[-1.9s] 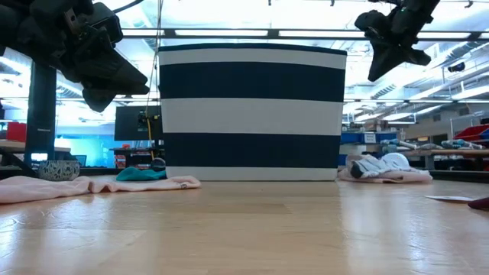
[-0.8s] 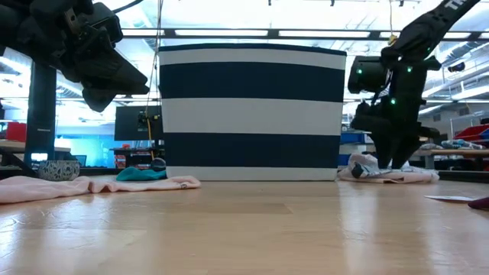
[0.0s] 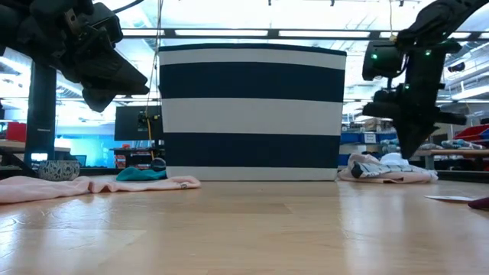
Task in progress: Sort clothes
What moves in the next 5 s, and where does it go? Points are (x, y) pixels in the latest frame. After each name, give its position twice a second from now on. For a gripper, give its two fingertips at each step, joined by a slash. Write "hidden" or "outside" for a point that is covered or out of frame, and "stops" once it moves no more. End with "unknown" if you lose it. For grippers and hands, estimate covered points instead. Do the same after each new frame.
gray sock with black toe: (384, 170) (384, 170) (385, 170) (389, 166) (388, 130) (356, 60) (327, 20) hidden hidden hidden hidden
robot's left gripper: (147, 90)/(145, 82) (147, 90)/(145, 81) (147, 90)/(145, 81) (147, 90)/(145, 81) (147, 90)/(145, 82) (148, 90)/(146, 82) (148, 90)/(146, 82) (148, 90)/(146, 81) (148, 95)/(147, 87) (136, 139)/(142, 135) (133, 168)/(140, 166)
robot's right gripper: (403, 159)/(403, 159) (411, 160)/(416, 160) (410, 180)/(426, 178) (419, 179)/(419, 179) (395, 119)/(395, 119) (362, 29)/(362, 29) (316, 12)/(317, 12) (287, 76)/(291, 77) (292, 47)/(303, 55) (323, 19)/(331, 28) (332, 17)/(341, 27)

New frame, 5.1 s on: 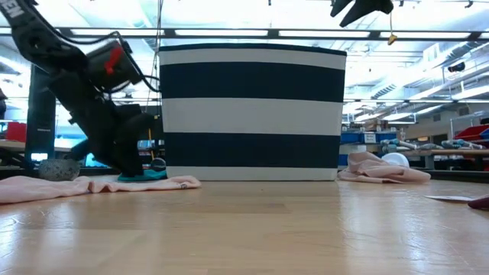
teal sock: (142, 176) (139, 143) (135, 111) (133, 92) hidden hidden hidden hidden hidden hidden hidden
plain pink garment: (380, 170) (380, 170) (381, 170) (381, 170) (381, 170) (381, 170) (381, 170) (383, 171) (376, 126) (370, 81) (354, 41)
robot's left gripper: (135, 175)/(142, 173) (142, 175)/(142, 175) (140, 91)/(140, 91) (150, 24)/(150, 24) outside (200, 26)/(203, 25) (190, 30)/(195, 27) (150, 46)/(155, 42) (134, 102)/(140, 98) (129, 130)/(135, 125) (126, 134)/(132, 130)
robot's right gripper: (332, 17)/(341, 27) (344, 25)/(353, 34) (371, 28)/(382, 33) (396, 70)/(410, 73) (397, 136)/(412, 139) (397, 154)/(413, 156) (393, 169)/(407, 170) (399, 179)/(400, 179) (397, 119)/(397, 119) (378, 31)/(378, 31) outside

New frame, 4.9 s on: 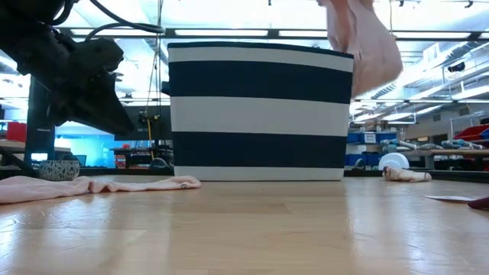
plain pink garment: (364, 45) (312, 27) (261, 52) hidden hidden hidden hidden hidden hidden hidden hidden
pink garment with logo: (80, 188) (80, 188) (80, 188) (80, 188) (80, 188) (80, 188) (83, 189) (79, 173) (168, 68) (208, 16) (217, 53)
robot's left gripper: (127, 134)/(133, 129) (125, 135)/(131, 131) (126, 135)/(131, 130) (127, 134)/(132, 129) (130, 132)/(134, 127) (119, 143)/(120, 138) (102, 188)/(99, 190) (107, 149)/(106, 149) (171, 7)/(171, 7) outside outside
robot's right gripper: outside outside (261, 14)/(261, 14) (252, 94)/(257, 95) (251, 85)/(261, 92) outside/(307, 2) outside outside/(398, 5) (399, 46)/(404, 54) (389, 110)/(393, 118) (397, 157)/(405, 160)

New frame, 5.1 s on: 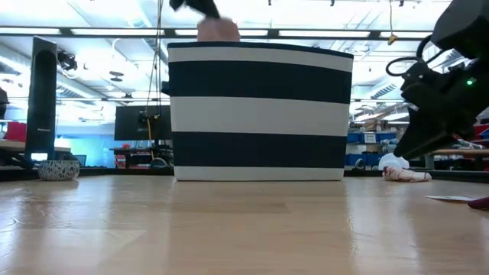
cream and red patterned sock: (405, 175) (405, 175) (405, 175) (397, 148) (387, 115) hidden hidden hidden hidden hidden hidden
robot's left gripper: (218, 16)/(219, 15) (224, 60)/(228, 56) (226, 55)/(230, 51) (216, 42)/(220, 36) (184, 17)/(187, 11) (164, 54)/(163, 44) (151, 92)/(148, 81) stops
robot's right gripper: (395, 155)/(403, 159) (390, 152)/(402, 153) (401, 169)/(418, 170) (396, 184)/(409, 183) (385, 136)/(385, 136) (368, 54)/(368, 54) (310, 44)/(312, 46) (296, 32)/(303, 43) (356, 6)/(358, 24) (430, 72)/(433, 89) outside

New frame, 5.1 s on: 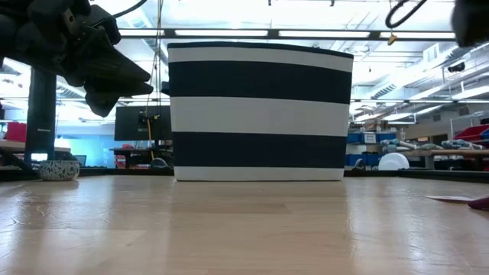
pink garment with white tag: hidden hidden (474, 55) (460, 81) (397, 122) (388, 154) (388, 154) (388, 154) (388, 155) (369, 141) (308, 76)
maroon garment: (481, 204) (481, 198) (470, 144) (424, 125) (367, 170) (374, 173) (374, 173) (374, 173) (374, 173) (369, 172) (362, 171)
robot's right gripper: outside outside outside (430, 17)/(429, 19) (337, 45)/(337, 47) (292, 32)/(292, 33) (341, 64)/(341, 65) (445, 76)/(444, 77) (434, 126)/(426, 134) (369, 134)/(368, 134) (287, 13)/(287, 13)

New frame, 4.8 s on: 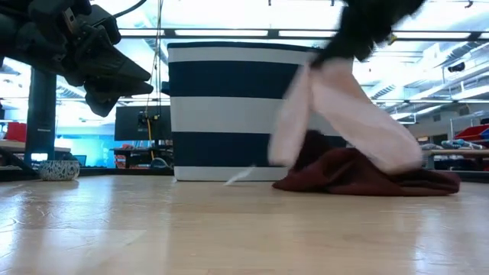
pink garment with white tag: (342, 118) (257, 13) (266, 61) hidden hidden hidden hidden hidden hidden hidden hidden
maroon garment: (361, 171) (362, 170) (362, 170) (362, 170) (362, 170) (362, 170) (362, 170) (358, 171) (336, 172) (309, 172) (295, 155)
robot's left gripper: (151, 89)/(148, 77) (151, 89)/(148, 77) (152, 89)/(150, 79) (152, 90)/(150, 79) (152, 91)/(150, 80) (152, 91)/(150, 80) (153, 90)/(150, 81) (153, 90)/(150, 82) (149, 99)/(144, 97) (149, 91)/(145, 87) (125, 82)/(118, 77)
robot's right gripper: (316, 73)/(316, 74) outside (264, 12)/(264, 12) (242, 91)/(246, 93) (254, 52)/(263, 60) (304, 0)/(309, 13) (375, 54)/(377, 67) (376, 137)/(376, 143) (328, 183)/(333, 184) (306, 180)/(310, 183) (292, 157)/(292, 157)

